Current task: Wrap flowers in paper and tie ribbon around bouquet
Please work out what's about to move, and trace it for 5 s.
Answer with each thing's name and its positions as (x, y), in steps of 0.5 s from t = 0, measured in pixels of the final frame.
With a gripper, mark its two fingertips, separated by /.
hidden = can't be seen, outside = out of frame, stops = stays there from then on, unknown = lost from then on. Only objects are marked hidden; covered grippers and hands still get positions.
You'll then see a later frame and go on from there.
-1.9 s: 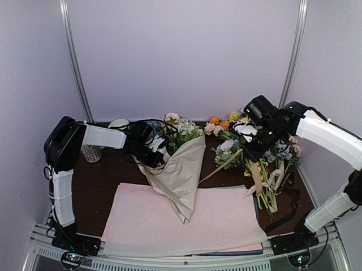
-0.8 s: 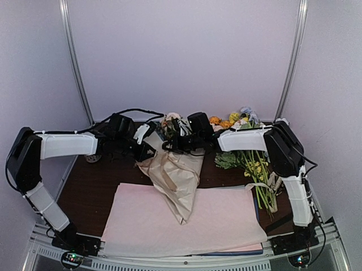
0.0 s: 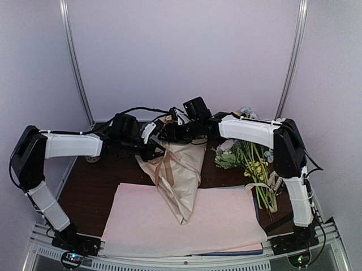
tan satin ribbon: (169, 166) (169, 167) (169, 171) (168, 173) (167, 168) (168, 168) (168, 170) stops
robot's left gripper: (167, 152)/(167, 152) (170, 149)/(170, 150) (168, 154)/(168, 154) (169, 153)/(169, 153) (168, 154)/(168, 154) (164, 155)/(168, 159) (166, 148)/(169, 152) (161, 156)/(165, 161) (168, 154)/(173, 158) (162, 156)/(162, 156) (158, 155)/(159, 156)
robot's right gripper: (159, 138)/(170, 140) (174, 147)/(183, 148) (160, 156)/(169, 156) (162, 164)/(165, 164) (168, 161)/(169, 160) (173, 164)/(174, 163) (176, 173)/(176, 173) (177, 178)/(177, 178) (177, 180)/(177, 180) (188, 172)/(189, 172) (189, 154)/(189, 153)

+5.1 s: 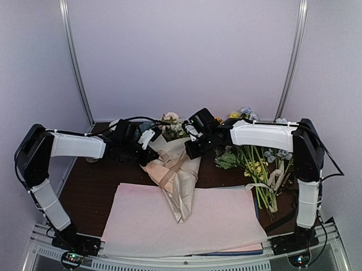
tan satin ribbon: (168, 171) (166, 174) (165, 174) (165, 174) (163, 172) (163, 173) (164, 174) (165, 176) stops
robot's left gripper: (158, 156)/(158, 156) (155, 159)/(155, 159) (155, 158)/(156, 158) (154, 159)/(154, 160) (148, 162)/(148, 162) (143, 172)/(144, 172) (137, 161)/(145, 167) (164, 156)/(168, 165) (171, 175)/(173, 183) (170, 178)/(171, 179) (169, 169)/(169, 169)
robot's right gripper: (189, 152)/(190, 152) (204, 140)/(208, 139) (191, 156)/(200, 154) (186, 162)/(188, 162) (182, 144)/(182, 144) (185, 131)/(185, 131) (185, 138)/(185, 138) (187, 142)/(188, 142) (190, 143)/(190, 143) (190, 146)/(190, 146) (181, 156)/(181, 156)

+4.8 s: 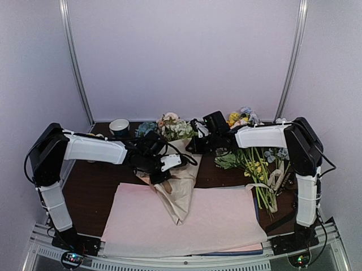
tan satin ribbon: (165, 178) (168, 176) (169, 180) stops
robot's left gripper: (170, 176)/(170, 177) (171, 163)/(171, 163) (171, 161)/(171, 162) (170, 164)/(170, 164) (165, 165)/(166, 165) (164, 165)/(164, 165) (166, 168)/(166, 168) (169, 177)/(170, 180) (172, 176)/(174, 184) (178, 175)/(181, 186) (182, 180)/(183, 186)
robot's right gripper: (186, 150)/(187, 150) (175, 165)/(175, 165) (174, 179)/(177, 178) (180, 169)/(185, 168) (190, 175)/(195, 173) (190, 184)/(195, 182) (190, 184)/(191, 184) (188, 183)/(188, 183) (187, 179)/(187, 179) (186, 178)/(187, 178) (186, 172)/(187, 172)

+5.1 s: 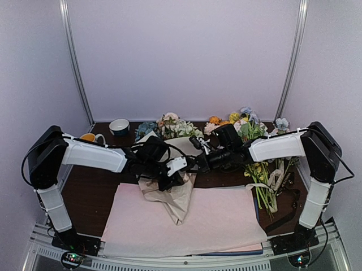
robot's left gripper: (183, 183)/(183, 184) (185, 177)/(185, 178) (177, 168)/(177, 168) (175, 171)/(175, 171) (174, 172)/(174, 172) (175, 172)/(175, 172) (173, 171)/(175, 174) (156, 163)/(163, 171) (153, 178)/(153, 178) (139, 168)/(140, 168) (122, 160)/(122, 160)
robot's right gripper: (187, 170)/(187, 170) (185, 167)/(185, 167) (185, 166)/(186, 166) (186, 163)/(191, 163) (189, 170)/(195, 170) (180, 177)/(186, 177) (180, 179)/(180, 179) (180, 180)/(180, 180) (181, 181)/(182, 181) (188, 178)/(188, 178) (202, 184)/(203, 184)

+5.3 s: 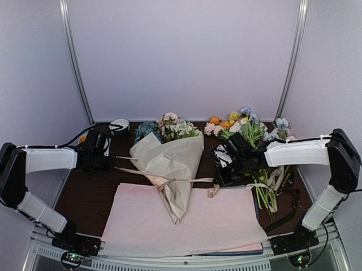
paper-wrapped bouquet: (170, 158) (170, 154) (169, 154) (169, 154) (168, 155) (165, 158) (162, 160) (161, 162) stops
tan satin ribbon: (168, 180) (171, 180) (171, 180) (172, 180) (168, 180) (159, 181) (150, 182) (152, 184) (161, 186) (171, 185) (175, 185)
robot's left gripper: (110, 162)/(110, 162) (91, 169)/(92, 169) (84, 173)/(84, 173) (87, 171)/(87, 171) (111, 155)/(125, 161) (147, 153)/(159, 163) (168, 160)/(176, 167) (167, 166)/(175, 172) (159, 142)/(171, 152) (123, 185)/(133, 188) (125, 175)/(135, 178)
robot's right gripper: (215, 181)/(215, 181) (241, 181)/(241, 181) (246, 179)/(247, 179) (247, 178)/(247, 178) (203, 147)/(204, 147) (183, 150)/(183, 149) (164, 164)/(164, 164) (170, 164)/(170, 163) (202, 167)/(203, 167) (213, 163)/(214, 162) (216, 161)/(216, 161)

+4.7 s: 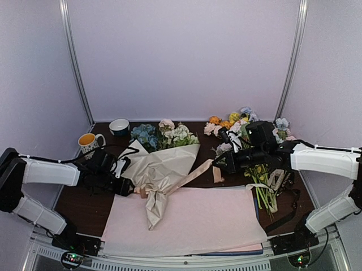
tan satin ribbon: (174, 185) (175, 185) (176, 185) (177, 185) (177, 185) (176, 185) (180, 188) (180, 189) (179, 190) stops
robot's left gripper: (125, 186)/(135, 189) (120, 167)/(128, 170) (123, 189)/(135, 193) (132, 185)/(142, 191) (136, 187)/(136, 187) (138, 159)/(138, 159) (149, 163)/(149, 163) (146, 161)/(146, 161) (147, 191)/(150, 204) (153, 174)/(159, 188) (157, 165)/(161, 175)
robot's right gripper: (213, 163)/(213, 163) (219, 160)/(219, 160) (223, 159)/(224, 159) (223, 160)/(223, 159) (223, 160)/(223, 160) (223, 163)/(227, 162) (177, 170)/(182, 165) (154, 176)/(155, 175) (158, 172)/(158, 172) stops

